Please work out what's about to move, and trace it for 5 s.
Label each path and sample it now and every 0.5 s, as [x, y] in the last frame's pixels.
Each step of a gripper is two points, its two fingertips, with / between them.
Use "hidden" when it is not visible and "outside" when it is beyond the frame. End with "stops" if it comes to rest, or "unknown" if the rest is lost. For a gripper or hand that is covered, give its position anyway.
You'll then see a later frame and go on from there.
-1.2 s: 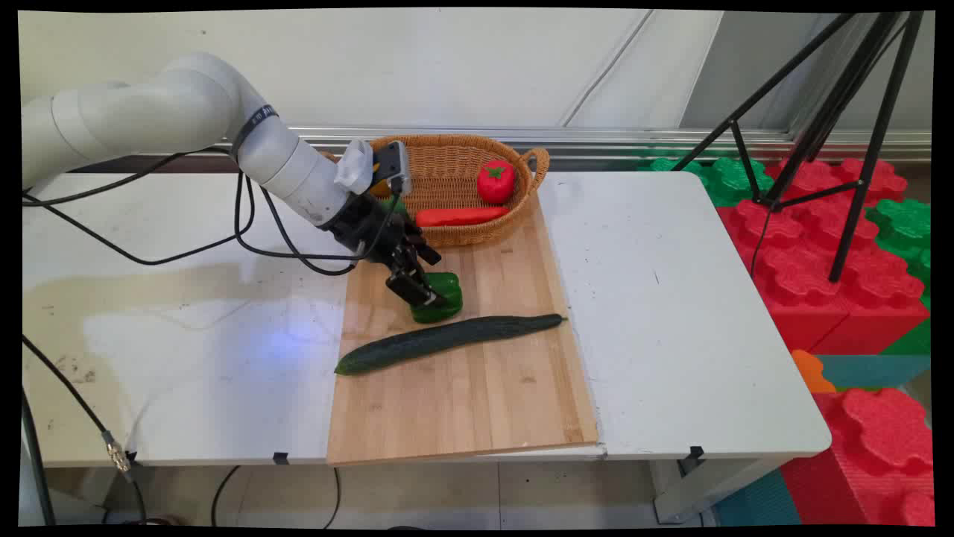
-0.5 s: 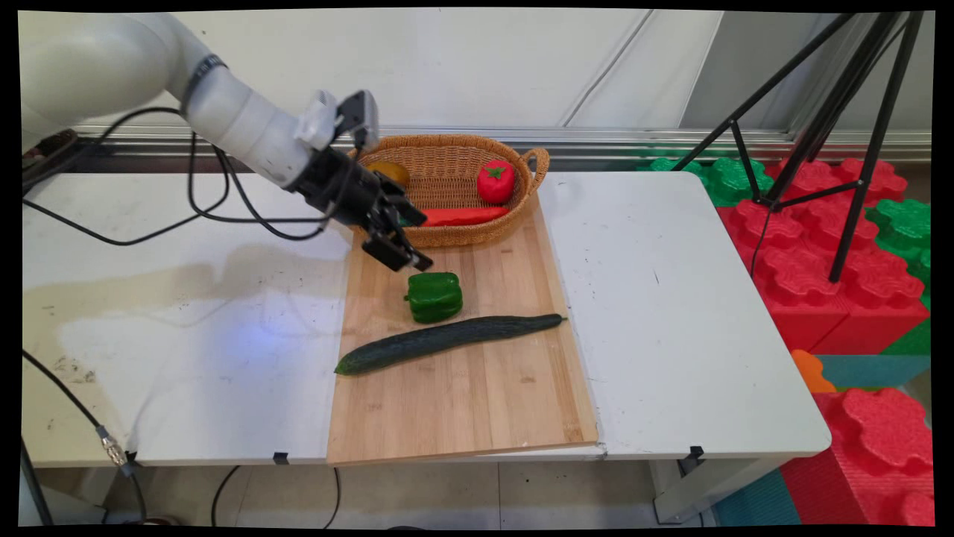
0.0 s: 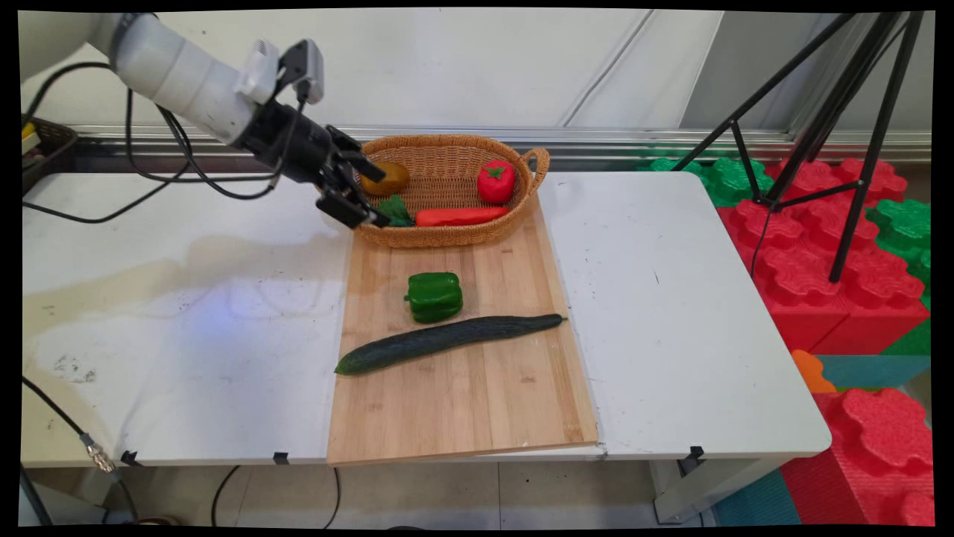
brown potato: [385, 179] [385, 179] [385, 179] [385, 179] [385, 179] [385, 179] [386, 178] [388, 171] [386, 155] [379, 147] [382, 167]
black two-finger gripper: [386, 224]/[383, 178] [368, 191]/[363, 146] [363, 176]/[355, 132] [375, 186]/[368, 146] [383, 193]/[379, 154] [391, 195]/[388, 158] [397, 193]/[394, 162] [398, 185]/[395, 157] [395, 168]/[391, 139] [385, 161]/[383, 130] [386, 182]/[386, 148]

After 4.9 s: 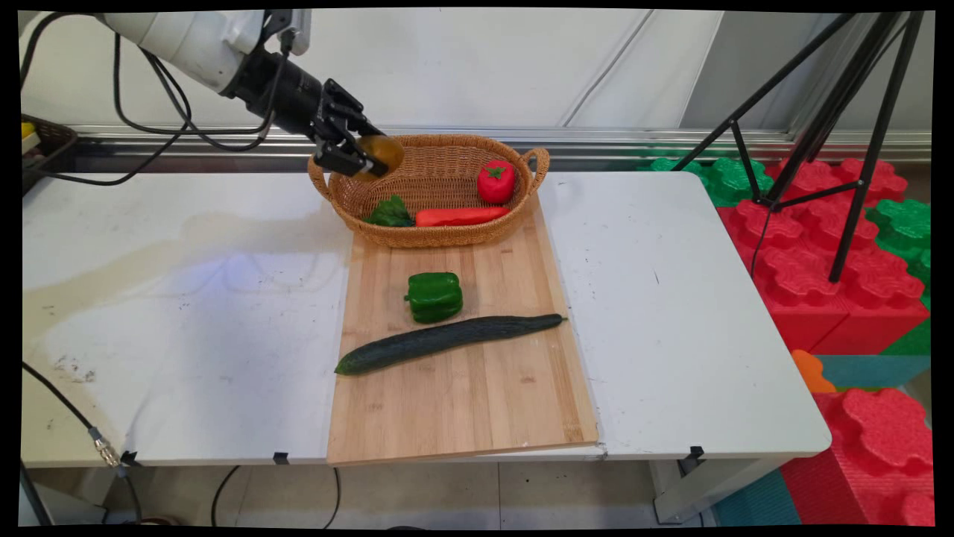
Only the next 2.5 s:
brown potato: [379, 155] [390, 199] [413, 241] [435, 280] [454, 318] [473, 355]
black two-finger gripper: [383, 170]/[383, 137] [393, 216]/[396, 179] [415, 260]/[422, 222] [437, 300]/[446, 261] [456, 339]/[465, 299] [476, 377]/[485, 337]

